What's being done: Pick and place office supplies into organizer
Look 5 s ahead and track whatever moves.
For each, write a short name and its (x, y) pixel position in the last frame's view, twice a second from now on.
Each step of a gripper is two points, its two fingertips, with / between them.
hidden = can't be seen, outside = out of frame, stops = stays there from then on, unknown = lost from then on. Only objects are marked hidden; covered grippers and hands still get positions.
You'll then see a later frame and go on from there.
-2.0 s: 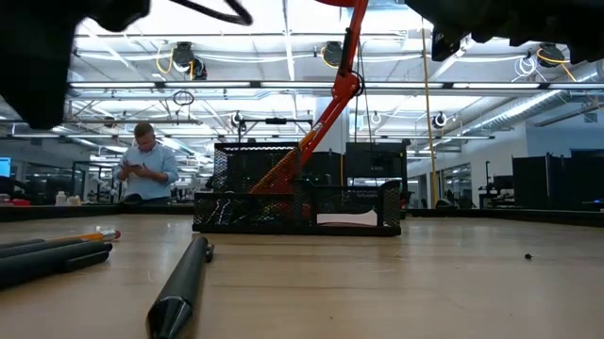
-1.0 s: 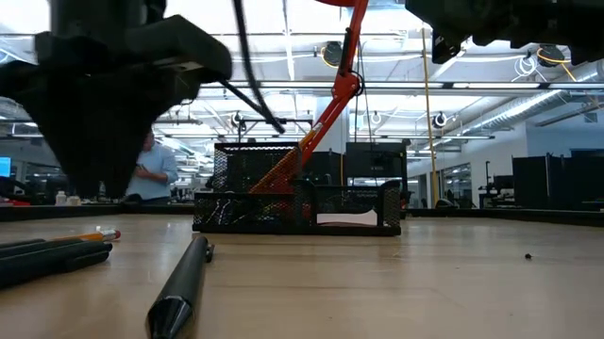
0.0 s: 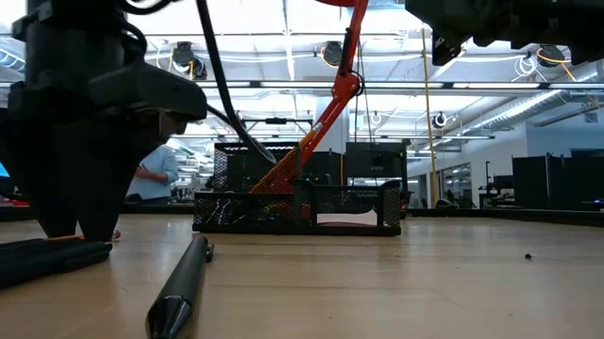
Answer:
yellow pencil: (49, 242) (50, 242) (51, 242) (77, 219) (147, 142) (265, 22) (272, 27) (276, 76) (280, 125) (280, 139) (280, 153)
robot's left gripper: (52, 250)/(86, 253) (52, 268)/(69, 271) (74, 266)/(77, 267) (142, 227)/(146, 227) (266, 109)/(270, 107) outside outside (289, 38)/(289, 36) (300, 86)/(301, 85) (302, 121)/(303, 121) (304, 136)/(305, 136)

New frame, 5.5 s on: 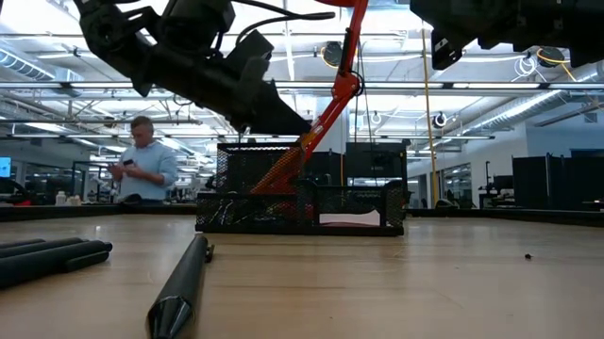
robot's left gripper: (306, 129)/(310, 127) (276, 74)/(278, 65) outside (13, 28)/(12, 27) (53, 12)/(48, 6) (7, 97)/outside outside outside outside outside outside
robot's right gripper: (409, 4)/(409, 4) (410, 5)/(409, 6) (410, 15)/(410, 16) (411, 23)/(411, 23) (410, 10)/(410, 10) outside outside stops

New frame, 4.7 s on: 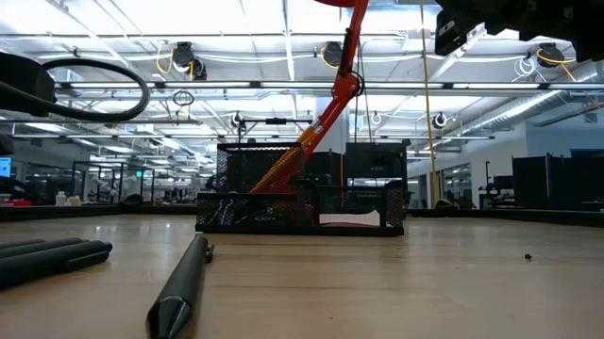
red-handled scissors: hidden hidden (26, 77) (95, 76) (208, 73) (249, 95) (262, 114) (271, 130) (280, 147) stops
robot's left gripper: outside outside (13, 148)/(11, 148) (159, 34)/(159, 34) (226, 54)/(226, 54) (276, 72)/(275, 73) (286, 66)/(285, 66) (297, 84)/(296, 85) (302, 96)/(302, 96) (300, 63)/(298, 66) outside
robot's right gripper: outside outside outside outside outside outside outside outside outside outside (406, 16)/(406, 17)

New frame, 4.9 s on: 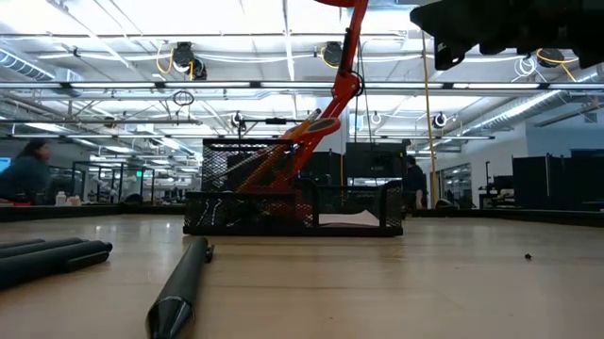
red-handled scissors: (280, 149) (280, 149) (280, 149) (280, 149) (280, 149) (280, 148) (284, 141) (291, 132) (284, 142) (286, 153) (287, 155)
black mesh desk organizer: (293, 192) (293, 192) (293, 192) (293, 192) (293, 192) (293, 192) (288, 192) (280, 193) (281, 193) (288, 194) (290, 194)
robot's left gripper: outside outside (204, 35)/(204, 34) (186, 70)/(186, 70) (187, 68)/(185, 66) (187, 64)/(185, 62) (187, 65)/(185, 62) (187, 65)/(185, 63) (188, 64)/(186, 62) (188, 65)/(186, 63) (185, 83)/(183, 81)
robot's right gripper: (409, 16)/(409, 16) (399, 21)/(399, 22) (387, 57)/(386, 59) (340, 86)/(347, 102) (325, 109)/(335, 124) (310, 116)/(317, 129) (308, 107)/(309, 110) (319, 89)/(319, 91) (298, 84)/(299, 86) (285, 82)/(290, 91) (303, 29)/(303, 40)

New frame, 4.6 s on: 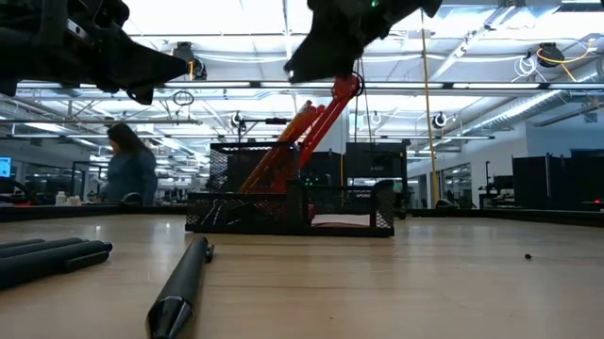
robot's left gripper: (188, 65)/(186, 63) (184, 86)/(182, 84) (187, 88)/(185, 86) (188, 82)/(186, 80) (185, 95)/(183, 93) (181, 105)/(179, 103) (159, 109)/(155, 107) (130, 62)/(127, 56) outside outside (47, 153)/(53, 148)
robot's right gripper: (285, 70)/(290, 81) (317, 47)/(316, 51) (363, 130)/(363, 130) (354, 220)/(354, 220) (339, 215)/(339, 215) (327, 155)/(324, 160) (330, 29)/(328, 33) (363, 60)/(363, 60) (381, 83)/(381, 83) (387, 58)/(387, 58) (389, 62)/(389, 62)

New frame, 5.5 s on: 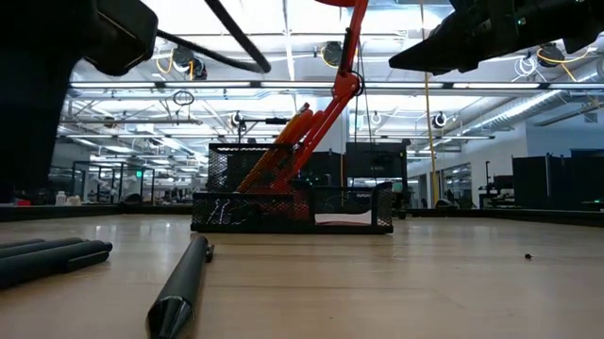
black pen: (9, 246) (9, 246) (8, 246) (6, 246) (16, 244) (68, 222) (164, 140) (260, 57) (297, 35) (278, 91) (263, 135)
robot's left gripper: (7, 200)/(38, 185) outside outside outside outside (150, 192)/(153, 192) (239, 7)/(242, 6) (306, 50)/(307, 51) outside (293, 68)/(293, 67) (283, 118)/(283, 118)
robot's right gripper: (389, 63)/(389, 63) (389, 63)/(389, 63) (389, 63)/(389, 63) (390, 64)/(390, 64) (390, 64)/(390, 64) (390, 63)/(390, 64) (390, 64)/(390, 64) (390, 64)/(390, 64) (393, 68)/(393, 69) (398, 85)/(398, 85) (396, 81)/(396, 81)

